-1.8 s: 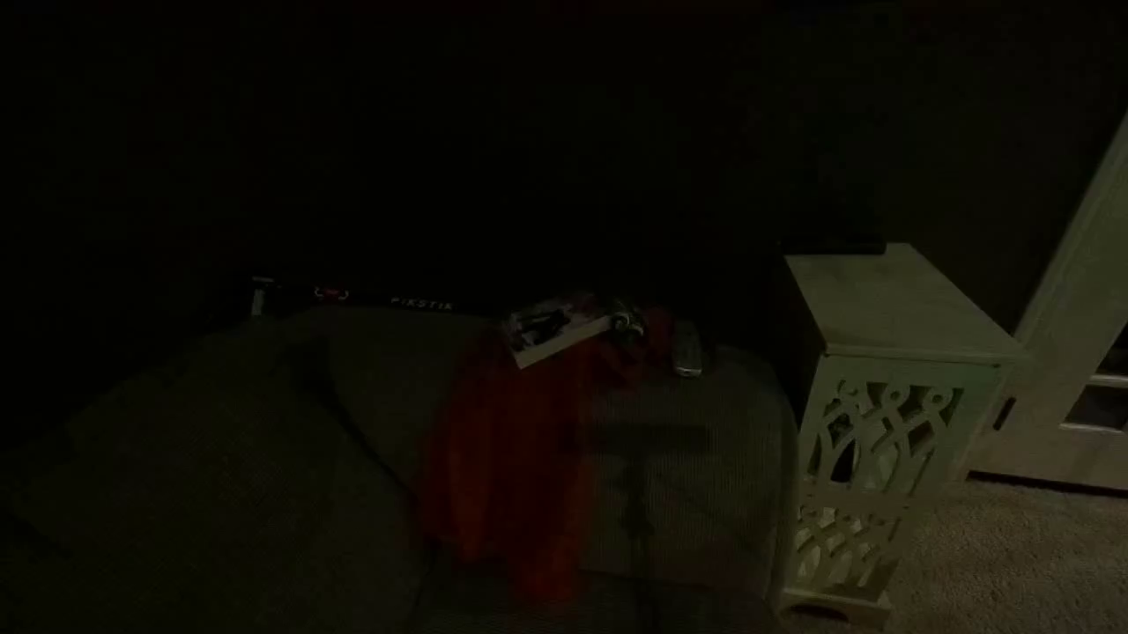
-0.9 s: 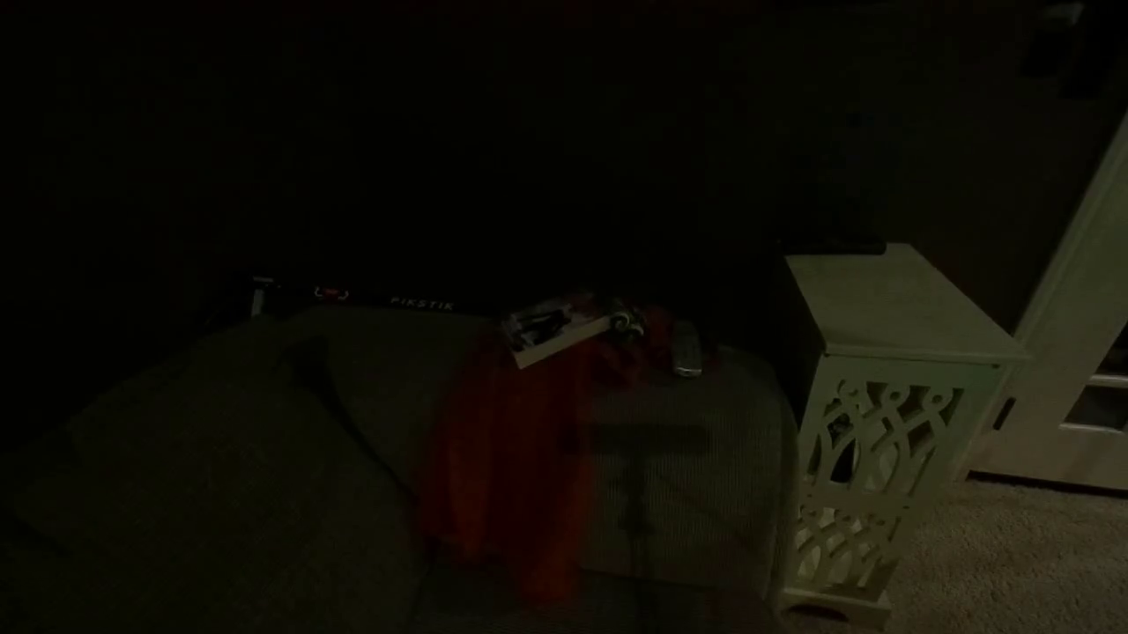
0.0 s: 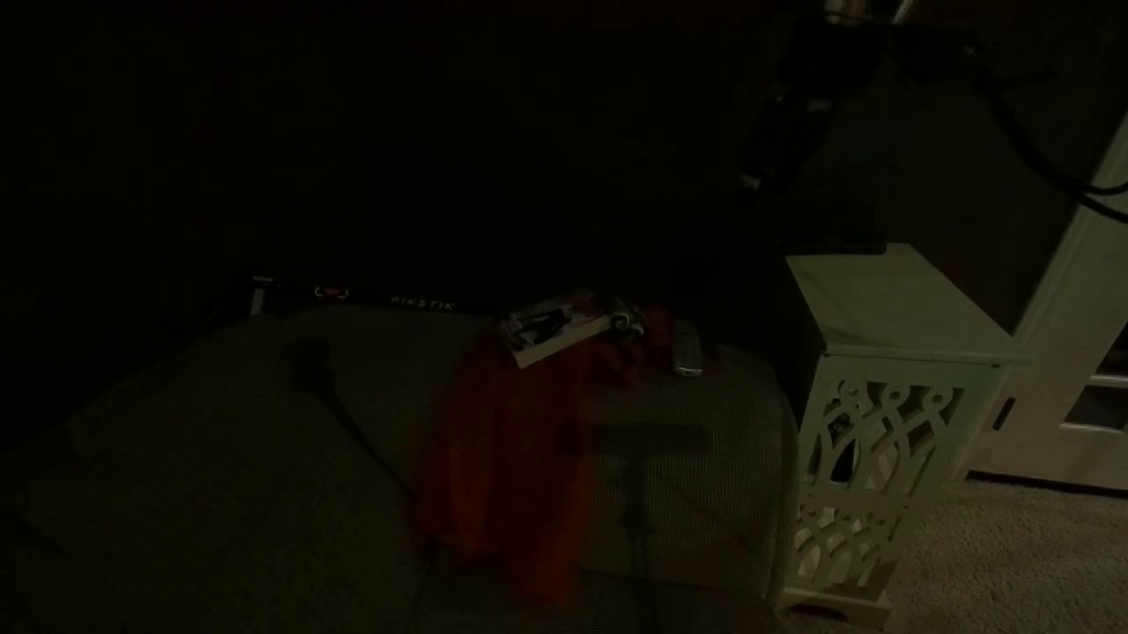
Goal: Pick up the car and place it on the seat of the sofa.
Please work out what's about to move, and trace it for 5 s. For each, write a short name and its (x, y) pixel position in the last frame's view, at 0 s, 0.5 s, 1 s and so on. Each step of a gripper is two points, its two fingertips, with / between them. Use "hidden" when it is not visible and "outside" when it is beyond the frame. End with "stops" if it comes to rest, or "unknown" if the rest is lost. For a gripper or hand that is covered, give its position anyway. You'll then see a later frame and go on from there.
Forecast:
gripper: (777, 190)/(743, 206) (742, 186)/(715, 200) (678, 208)/(666, 238) (659, 220)/(645, 253) (661, 247)/(664, 280) (621, 250)/(636, 284) (625, 267)/(643, 300) (615, 277)/(639, 308) (633, 270)/(658, 295) (628, 278)/(650, 302) (619, 289)/(641, 314)

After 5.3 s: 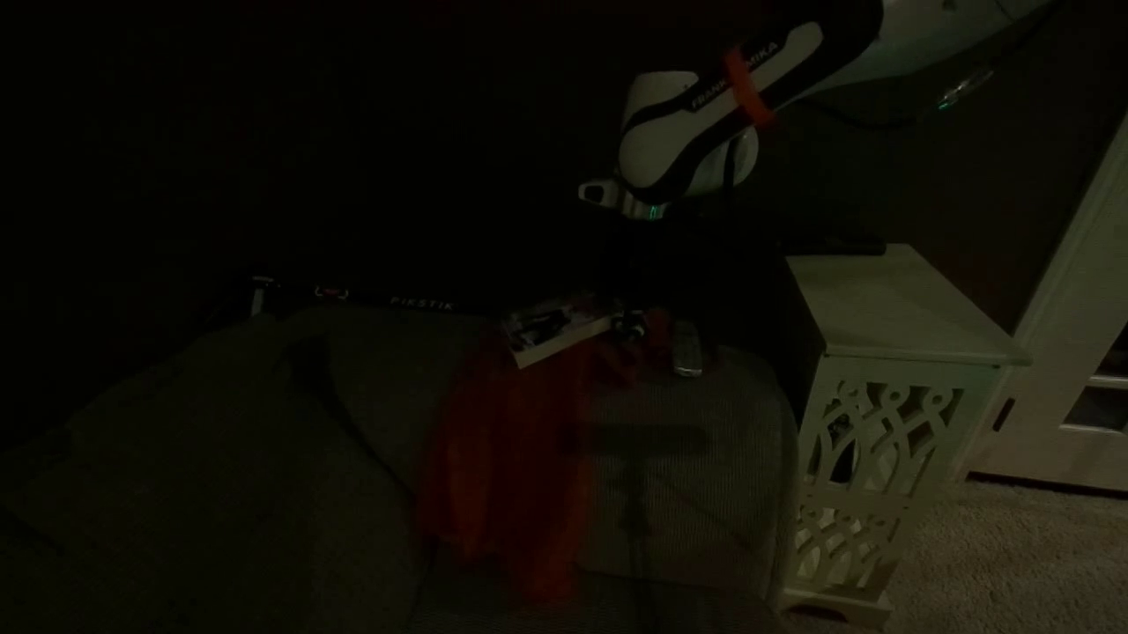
small toy car: (626, 321) (626, 321) (628, 322) (639, 308) (665, 287) (700, 288) (744, 302) (789, 342) (779, 404) (769, 465) (756, 523)
gripper: (613, 294)/(632, 321) (610, 297)/(625, 326) (609, 306)/(619, 326) (625, 291)/(636, 310) (653, 267)/(670, 278) (678, 271)/(701, 274) (717, 281)/(746, 282) (763, 312)/(803, 322) (752, 323)/(783, 337) (760, 391)/(782, 428) (754, 485)/(779, 546)

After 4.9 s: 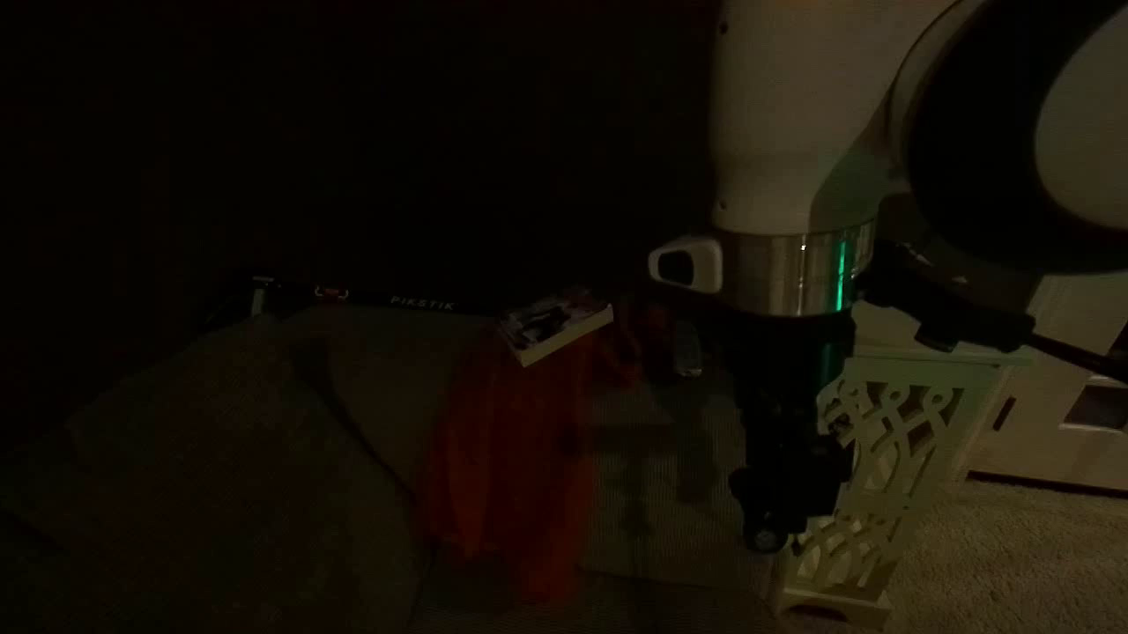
small toy car: (761, 511) (741, 557) (720, 604) hidden hidden hidden hidden hidden hidden hidden hidden
gripper: (758, 461)/(783, 519) (740, 540)/(761, 603) (733, 560)/(752, 621) (687, 605)/outside outside outside outside outside outside outside outside

